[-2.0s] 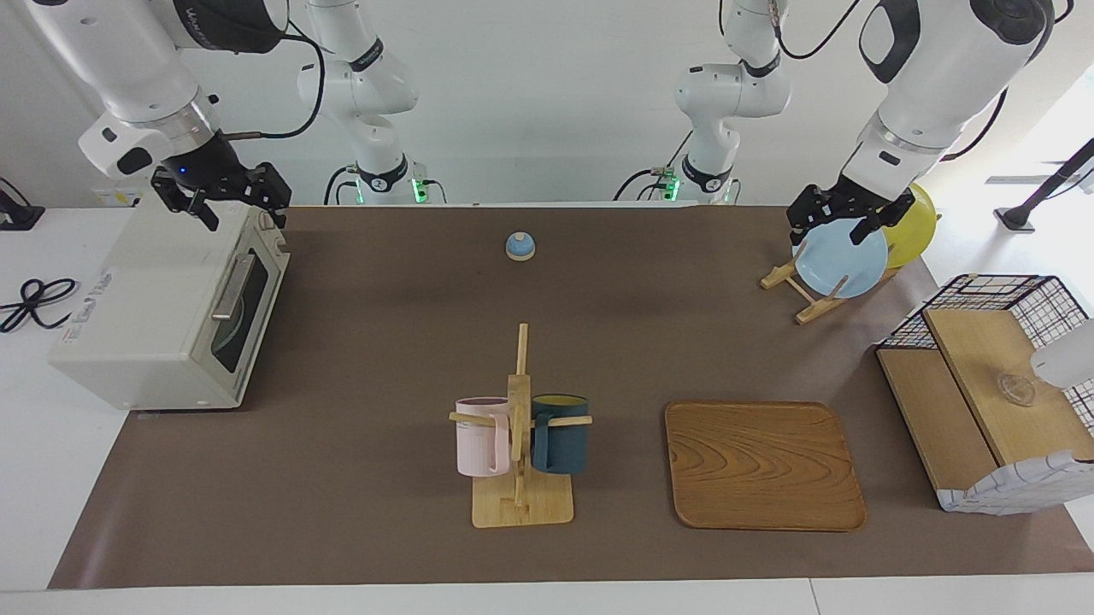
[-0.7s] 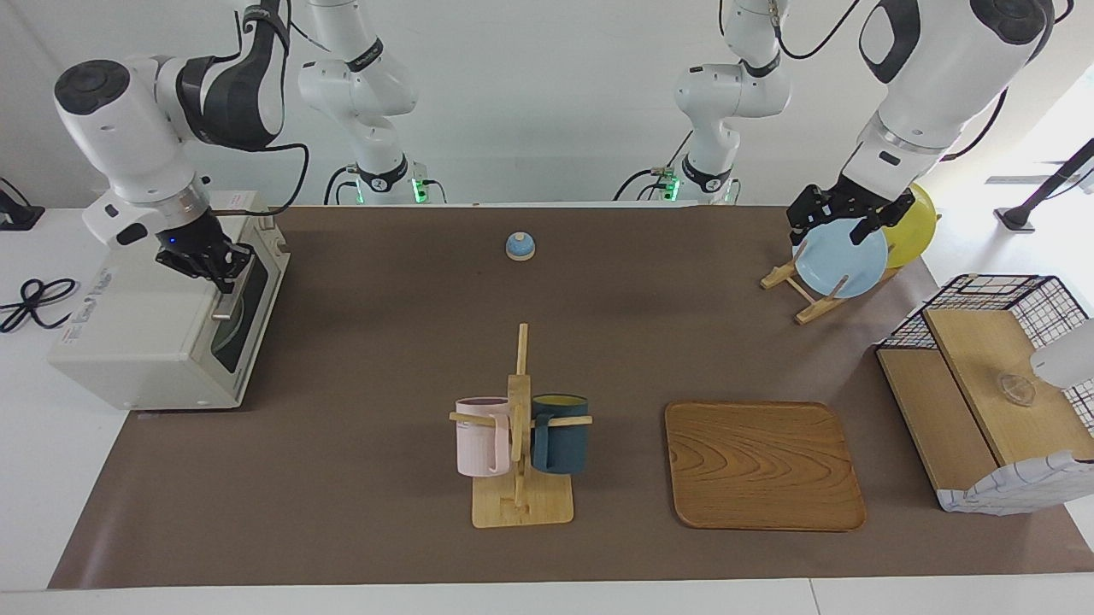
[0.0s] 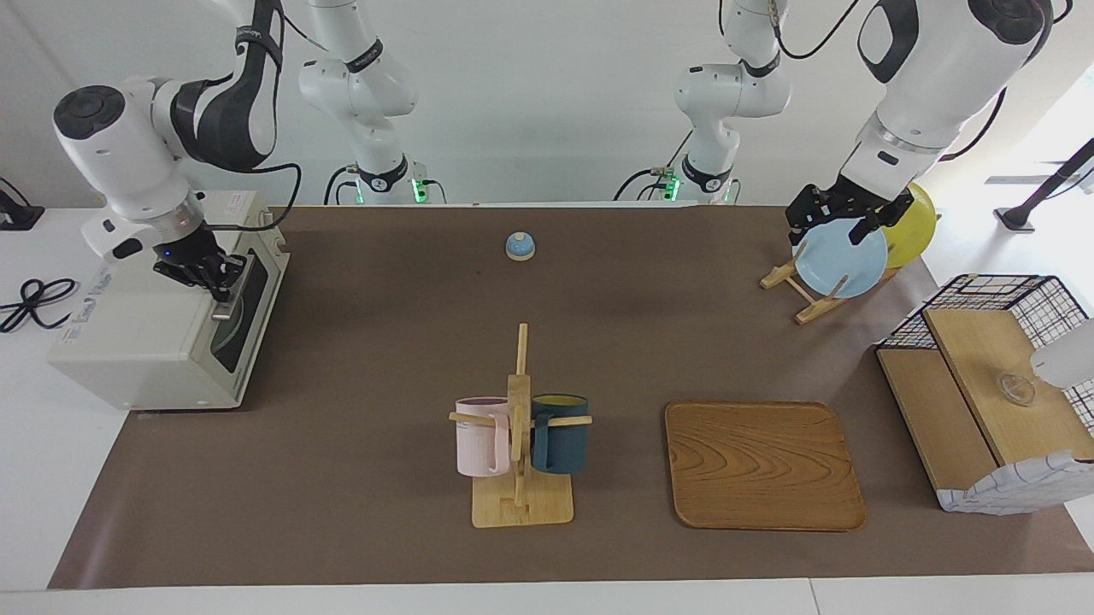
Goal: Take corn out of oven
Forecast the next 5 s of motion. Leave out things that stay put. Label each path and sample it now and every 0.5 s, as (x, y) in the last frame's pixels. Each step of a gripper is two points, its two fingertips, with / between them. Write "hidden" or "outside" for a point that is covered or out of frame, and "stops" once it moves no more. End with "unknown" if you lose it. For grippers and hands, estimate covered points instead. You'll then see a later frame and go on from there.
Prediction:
toaster oven door: (250, 313) (262, 315) (280, 319) (293, 330) (299, 337) stops
light green plate: hidden hidden (221, 323) (228, 326) (233, 328) (237, 328) (241, 328) (241, 328) (243, 328) (258, 330) (341, 327)
yellow corn cob: hidden hidden (216, 319) (225, 322) (232, 325) (235, 325) (238, 325) (238, 325) (240, 325) (255, 327) (333, 322)
robot's right gripper: (222, 297)/(223, 297) (242, 300)/(242, 300) (310, 326)/(311, 326) (335, 344)/(335, 344) (346, 361)/(346, 361) (358, 357)/(361, 357) (286, 320)/(320, 322) (288, 323)/(316, 324) (285, 320)/(311, 321) (296, 319)/(299, 319) (377, 310)/(378, 310)

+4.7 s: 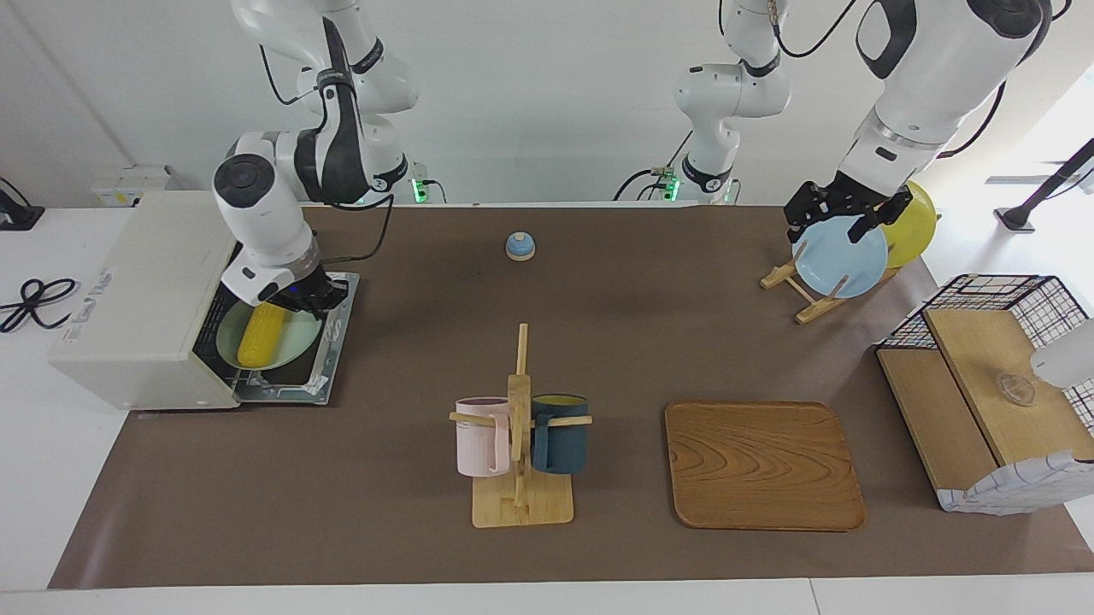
toaster oven door: (299, 337) (299, 337) (299, 337) (299, 337) (299, 337) (299, 337) (299, 337) (299, 337) (289, 325) (260, 314) (256, 313)
light green plate: (268, 331) (388, 325) (488, 329) (526, 337) stops
yellow corn cob: (265, 328) (378, 319) (476, 323) (519, 335) (525, 338) (525, 338) (525, 338) (525, 338) (525, 338) (528, 341) (629, 357)
robot's left gripper: (796, 239)/(853, 238) (796, 239)/(853, 238) (794, 240)/(851, 239) (794, 240)/(850, 239) (781, 244)/(837, 244) (661, 250)/(715, 259) (533, 290)/(580, 302) (504, 333)/(549, 345) (500, 337)/(543, 348) (511, 342)/(538, 347) (611, 356)/(641, 357)
robot's right gripper: (321, 317)/(323, 317) (427, 306)/(428, 306) (558, 329)/(559, 329) (569, 335)/(579, 337) (479, 335)/(510, 338) (393, 305)/(402, 307) (359, 344)/(360, 344) (346, 348)/(346, 348) (331, 330)/(331, 330) (253, 286)/(254, 286) (253, 256)/(254, 256)

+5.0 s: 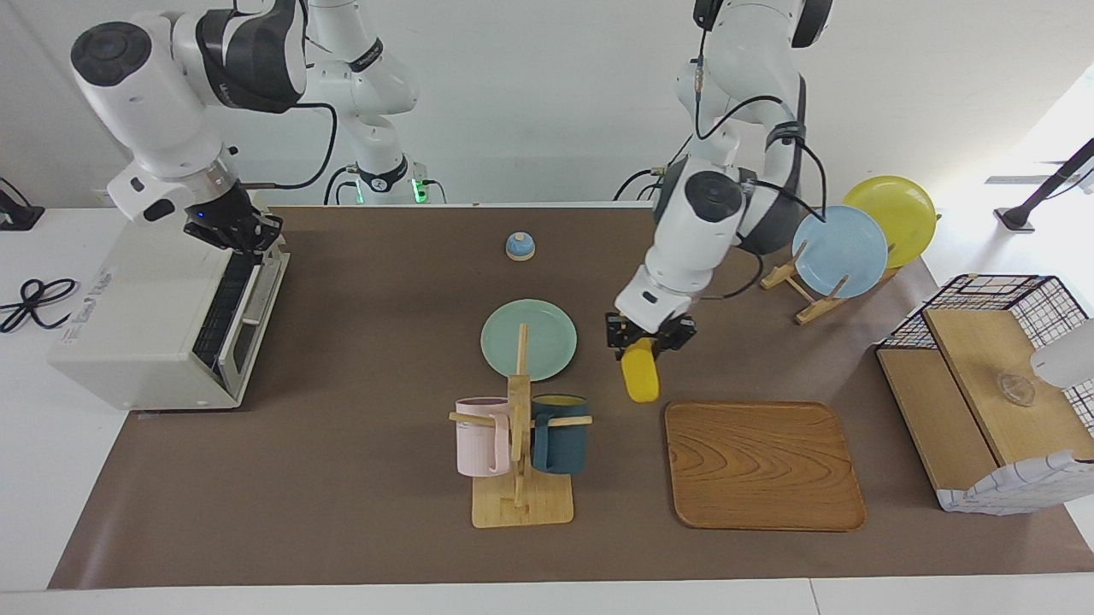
yellow corn cob: (638, 359) (740, 408) (769, 458) stops
robot's left gripper: (623, 361)/(653, 361) (734, 422)/(763, 420) (753, 466)/(782, 465) (753, 440)/(804, 442) (816, 315)/(874, 318) (842, 199)/(903, 199) (824, 201)/(881, 201) (828, 214)/(886, 213) (834, 247)/(893, 246) stops
robot's right gripper: (257, 261)/(258, 261) (294, 297)/(294, 298) (265, 293)/(266, 293) (240, 270)/(250, 271) (235, 242)/(268, 244) (230, 233)/(292, 233) stops

